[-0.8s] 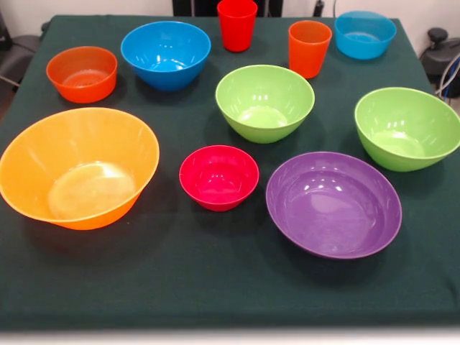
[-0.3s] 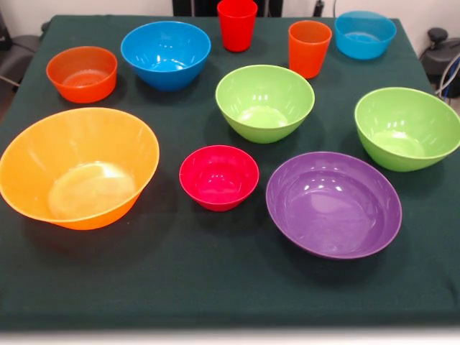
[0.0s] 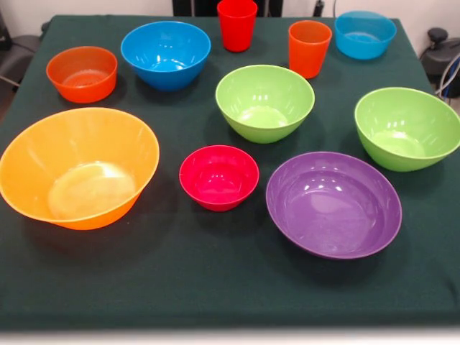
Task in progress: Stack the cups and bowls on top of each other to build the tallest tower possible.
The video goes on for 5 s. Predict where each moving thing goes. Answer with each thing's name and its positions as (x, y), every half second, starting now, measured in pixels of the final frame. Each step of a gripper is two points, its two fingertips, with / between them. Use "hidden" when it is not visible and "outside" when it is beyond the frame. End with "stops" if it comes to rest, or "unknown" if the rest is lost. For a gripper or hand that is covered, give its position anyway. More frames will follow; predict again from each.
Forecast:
robot gripper: outside outside outside outside (364, 38)/(430, 41) (351, 69)/(413, 71) (346, 81)/(405, 84) (336, 88)/(394, 91) (327, 95)/(385, 98) (329, 104)/(385, 106) (333, 108)/(389, 110)

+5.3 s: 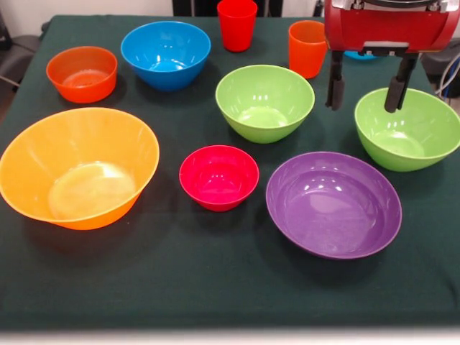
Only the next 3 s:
robot gripper: (335, 109)/(391, 111) (339, 106)/(396, 108) (346, 95)/(405, 97) (343, 73)/(402, 74) (334, 41)/(389, 43) (333, 30)/(385, 32) (346, 32)/(395, 35)

